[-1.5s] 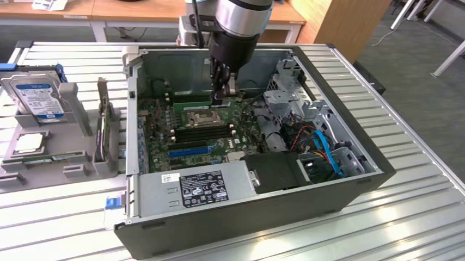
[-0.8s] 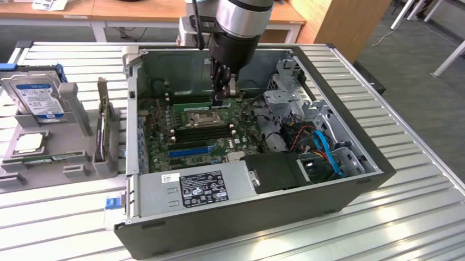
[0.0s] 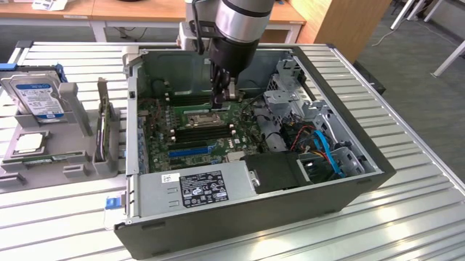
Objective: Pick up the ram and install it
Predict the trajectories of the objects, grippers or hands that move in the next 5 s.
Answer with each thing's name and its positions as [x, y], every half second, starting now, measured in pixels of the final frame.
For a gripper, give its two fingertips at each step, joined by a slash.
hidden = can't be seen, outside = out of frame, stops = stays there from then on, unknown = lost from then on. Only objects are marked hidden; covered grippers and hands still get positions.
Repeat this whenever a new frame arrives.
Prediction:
green RAM stick: [202, 109] [202, 111] [202, 113] [202, 115] [202, 118] [202, 119] [202, 121] stops
black robot gripper: [217, 109]/[217, 106] [217, 111]/[216, 108] [217, 113]/[216, 110] [216, 115]/[215, 112] [216, 117]/[215, 114] [216, 119]/[215, 116] [215, 120]/[215, 117] stops

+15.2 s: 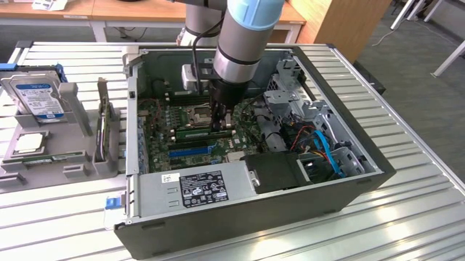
black robot gripper: [215, 132]/[214, 129] [216, 133]/[214, 128] [216, 134]/[214, 127] [217, 134]/[213, 126] [217, 135]/[213, 124] [217, 134]/[213, 123] [218, 132]/[213, 120] [219, 128]/[214, 117] [219, 124]/[214, 112] [219, 119]/[215, 107] [220, 114]/[215, 102]

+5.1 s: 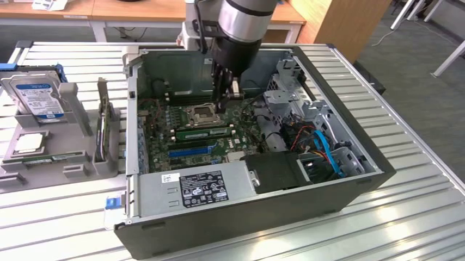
black robot gripper: [220, 113]/[216, 101] [221, 108]/[217, 95] [222, 103]/[217, 90] [222, 99]/[217, 86] [222, 99]/[217, 86] [222, 98]/[217, 86] [222, 96]/[218, 88] [222, 95]/[219, 89] stops

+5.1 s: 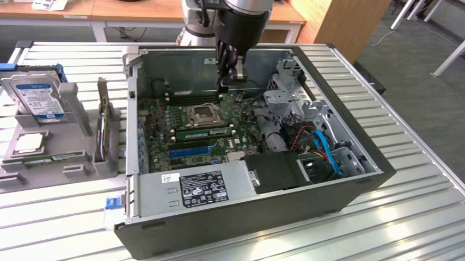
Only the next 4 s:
black robot gripper: [223, 93]/[222, 90] [225, 93]/[223, 90] [228, 92]/[227, 90] [232, 92]/[230, 89] stops

